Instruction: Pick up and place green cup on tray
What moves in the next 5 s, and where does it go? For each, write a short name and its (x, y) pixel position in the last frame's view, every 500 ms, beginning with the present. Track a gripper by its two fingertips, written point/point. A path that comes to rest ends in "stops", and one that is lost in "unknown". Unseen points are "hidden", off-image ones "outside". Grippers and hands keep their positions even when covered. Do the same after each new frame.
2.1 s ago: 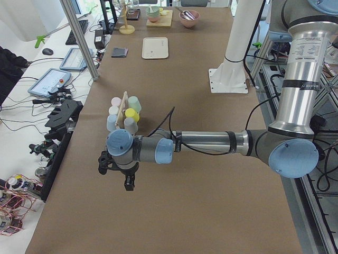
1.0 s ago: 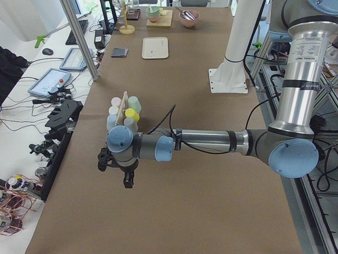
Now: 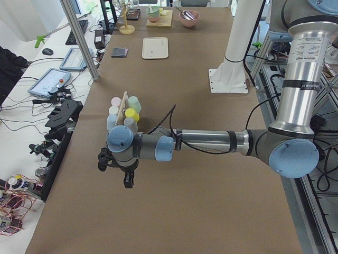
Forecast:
robot's left gripper: (132, 183)/(134, 164) (132, 185)/(135, 166) (133, 189)/(135, 169) (131, 186)/(134, 167) (129, 174)/(130, 155) (136, 135)/(133, 119) (142, 102)/(140, 89) (154, 89)/(155, 78) (155, 83)/(163, 75) (152, 83)/(164, 85) (143, 79)/(153, 90)
robot's right gripper: (171, 7)/(171, 2) (171, 6)/(170, 1) (169, 7)/(169, 2) (162, 14)/(162, 10) (157, 29)/(158, 25) (153, 36)/(154, 32) (153, 38)/(153, 35) (153, 38)/(153, 36) stops

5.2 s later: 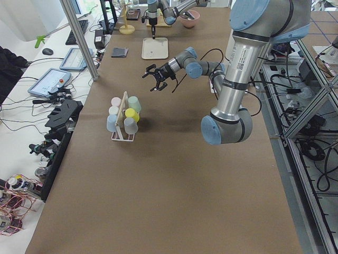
cream rectangular tray: (155, 48) (154, 49) (152, 51) (152, 57) (154, 69) (158, 74) (163, 76) (163, 76) stops
robot's left gripper: (142, 79)/(150, 91) (144, 86)/(149, 98) (147, 96)/(152, 106) (145, 97)/(149, 108) (142, 98)/(147, 108) (135, 96)/(140, 106) (133, 98)/(137, 107) (130, 98)/(135, 107) stops
robot's right gripper: (154, 39)/(154, 39) (153, 39)/(153, 39) (151, 39)/(151, 39) (152, 47)/(152, 47) (156, 58)/(156, 58) (158, 62)/(158, 62) (160, 64)/(160, 63) (161, 64)/(161, 64) stops

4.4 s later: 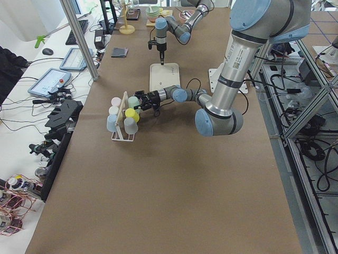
pale green cup: (135, 104) (134, 103) (134, 103) (134, 102) (133, 102) (133, 101) (134, 100) (136, 99) (136, 95) (135, 91) (135, 85)
robot's left gripper: (129, 99)/(134, 108) (129, 99)/(133, 108) (129, 100)/(132, 108) (129, 100)/(132, 107) (128, 99)/(131, 106) (128, 98)/(131, 106) (129, 98)/(132, 105) (131, 96)/(134, 103) (132, 92)/(135, 100) (131, 88)/(133, 95) (130, 80)/(133, 88)
robot's right gripper: (162, 65)/(162, 65) (163, 65)/(163, 65) (163, 66)/(163, 65) (161, 65)/(161, 59) (153, 50)/(153, 44) (152, 29)/(152, 24) (160, 15)/(160, 10) (167, 11)/(167, 6) (171, 6)/(171, 1) stops

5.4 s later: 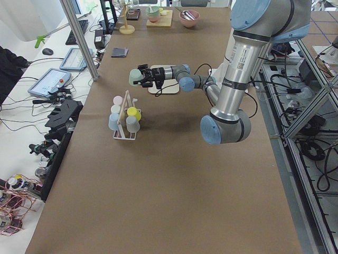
pale green cup: (135, 78) (139, 69) (144, 66) (149, 65) (153, 66) (157, 67) (160, 69) stops
robot's left gripper: (131, 73)/(133, 83) (134, 64)/(136, 75) (138, 62)/(143, 70) (144, 65)/(151, 67) (150, 65)/(158, 63) (155, 67)/(163, 64) (158, 71)/(165, 68) stops

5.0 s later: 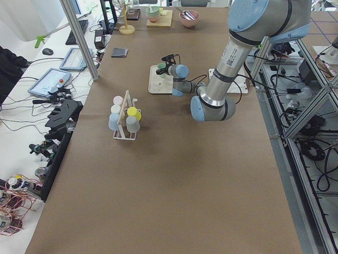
robot's left gripper: (158, 71)/(167, 67) (158, 65)/(168, 61) (155, 57)/(165, 54) (143, 45)/(153, 42) (128, 41)/(136, 40) (96, 59)/(104, 56) (77, 101)/(86, 92) (88, 145)/(93, 129) (112, 168)/(114, 149) (127, 175)/(127, 156) (134, 182)/(137, 163)

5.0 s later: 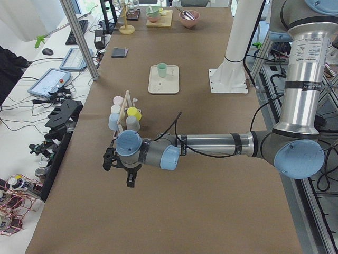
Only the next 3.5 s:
robot's left gripper: (133, 182)/(136, 163) (140, 184)/(143, 165) (145, 188)/(146, 168) (144, 186)/(145, 166) stops

